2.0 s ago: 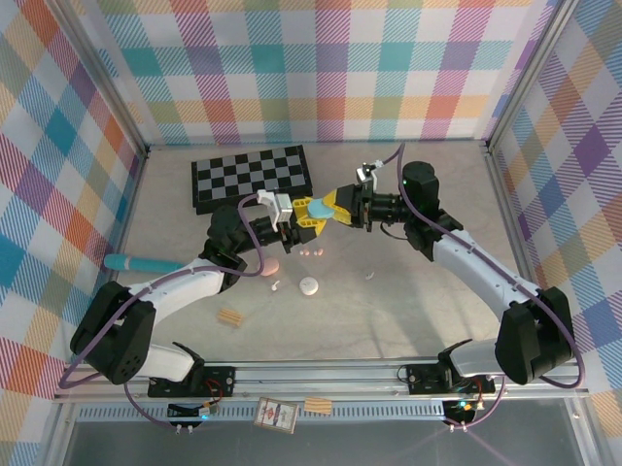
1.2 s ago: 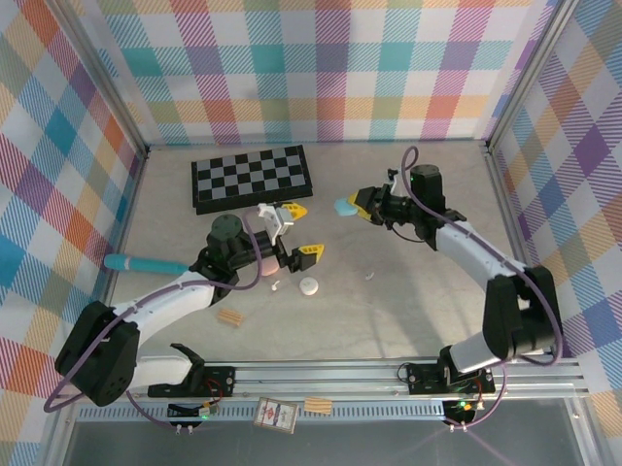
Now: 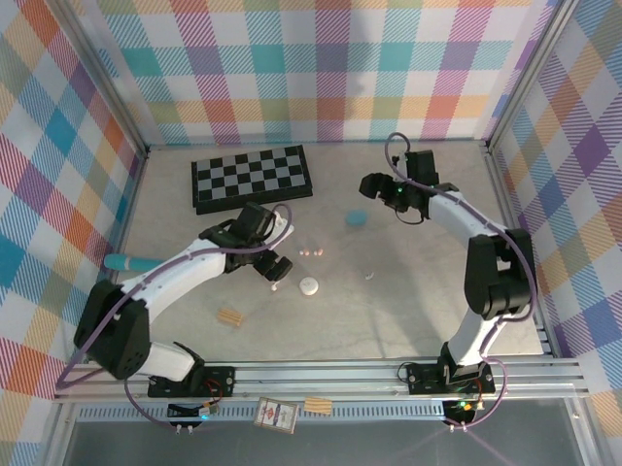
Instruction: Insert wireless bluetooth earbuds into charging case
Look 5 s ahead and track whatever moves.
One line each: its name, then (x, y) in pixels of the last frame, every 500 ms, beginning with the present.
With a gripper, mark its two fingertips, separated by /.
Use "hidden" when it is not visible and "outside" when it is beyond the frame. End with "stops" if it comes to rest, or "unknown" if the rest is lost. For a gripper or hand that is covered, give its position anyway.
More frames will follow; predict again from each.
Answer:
pink earbud charging case: hidden hidden hidden (291, 254) (306, 254) (313, 256) (313, 254) (320, 237) (329, 215) (326, 204) (322, 206)
robot's left gripper: (261, 239)/(283, 264) (256, 254)/(270, 271) (261, 264)/(269, 273) (277, 263)/(282, 268) (306, 258)/(308, 264) (316, 265)/(317, 271) (317, 261)/(317, 268) (311, 236)/(318, 270) (302, 205)/(321, 235) (313, 204)/(328, 227) (319, 205)/(330, 224)
robot's right gripper: (364, 186)/(384, 194) (366, 200)/(386, 207) (367, 201)/(388, 208) (359, 207)/(378, 210) (335, 240)/(339, 231) (318, 255)/(317, 246) (317, 256)/(316, 252) (319, 238)/(320, 235) (337, 206)/(338, 208) (334, 198)/(333, 201) (332, 200)/(331, 203)

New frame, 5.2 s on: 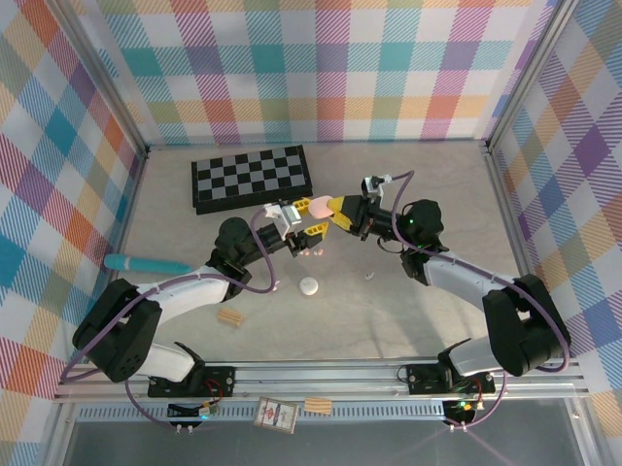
pink earbud charging case: (322, 207) (321, 208) (321, 212) (322, 213) (324, 218) (324, 221) (324, 217) stops

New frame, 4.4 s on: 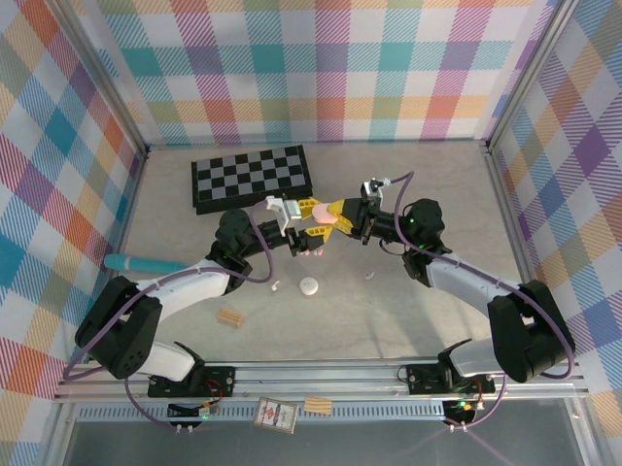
pink earbud charging case: (325, 214) (325, 215) (325, 216) (326, 217) (328, 227) (328, 229) (324, 227) (323, 224) stops
robot's left gripper: (325, 206)/(332, 225) (326, 205)/(333, 225) (327, 208)/(332, 223) (328, 212)/(332, 225) (329, 223)/(331, 237) stops
robot's right gripper: (331, 204)/(330, 208) (331, 205)/(330, 209) (331, 205)/(330, 209) (334, 206)/(335, 215) (340, 232)/(354, 203) (335, 235)/(345, 202) (334, 218)/(348, 188) (334, 206)/(349, 181) (331, 208)/(346, 183) (333, 210)/(344, 187) (333, 208)/(335, 201)

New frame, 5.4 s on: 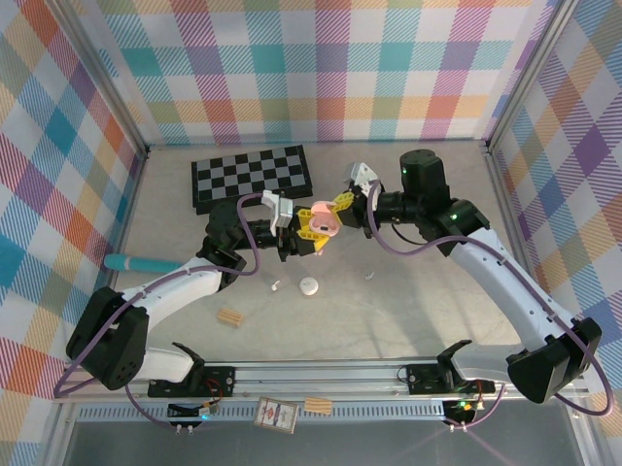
pink earbud charging case: (325, 218) (324, 216) (324, 213) (325, 213) (325, 213) (324, 214) (318, 209) (308, 205) (297, 203) (291, 201) (290, 201)
robot's left gripper: (328, 222)/(329, 235) (327, 214)/(329, 239) (327, 211)/(330, 232) (327, 211)/(330, 231) (327, 212)/(330, 231) (328, 216)/(330, 229) (325, 213)/(327, 226) (304, 204)/(308, 216) (296, 204)/(300, 215) stops
robot's right gripper: (332, 205)/(333, 203) (331, 201)/(332, 199) (332, 198)/(333, 196) (332, 198)/(333, 196) (332, 199)/(333, 197) (332, 200)/(333, 198) (329, 207)/(338, 188) (346, 199)/(361, 184) (338, 219)/(351, 224) (323, 242)/(332, 246) (317, 241)/(325, 245)

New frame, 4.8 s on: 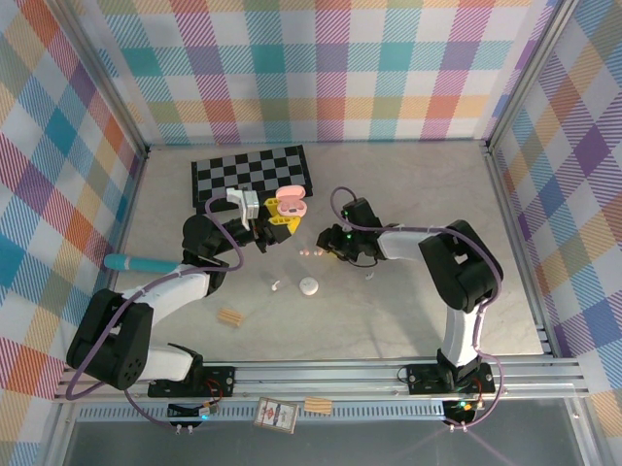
pink earbud: (318, 252) (315, 253) (312, 253) (309, 254) (305, 255) (302, 255) (300, 255) (299, 255) (307, 256) (327, 259) hidden
robot's right gripper: (320, 241)/(328, 246) (315, 243)/(324, 247) (312, 244)/(319, 248) (310, 245)/(315, 248) (304, 247)/(311, 249) (303, 248)/(308, 250) (300, 247)/(305, 249) (299, 249)/(305, 250) (302, 248)/(307, 249) (330, 247)/(334, 248) (348, 250)/(353, 251)

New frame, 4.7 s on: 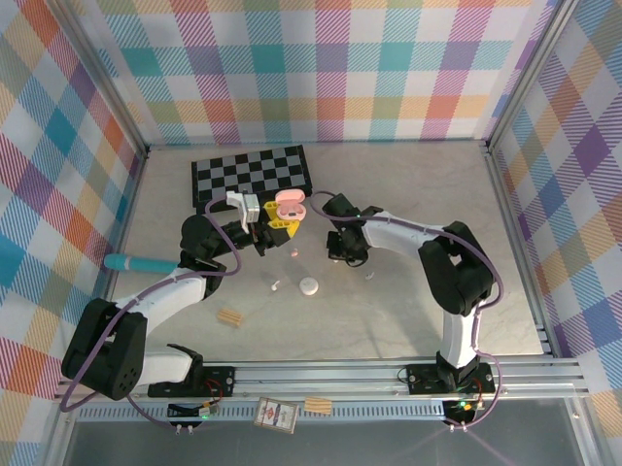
pink earbud: (335, 260) hidden hidden hidden hidden (349, 271) (347, 272) (348, 272) (347, 272) (340, 272) (333, 272)
robot's right gripper: (337, 251)/(342, 252) (353, 252)/(358, 252) (359, 255)/(364, 256) (366, 257)/(370, 257) (367, 261)/(372, 261) (356, 259)/(361, 259) (344, 264)/(355, 263) (348, 260)/(358, 262) (346, 262)/(354, 263) (339, 262)/(347, 264) (336, 263)/(344, 264)

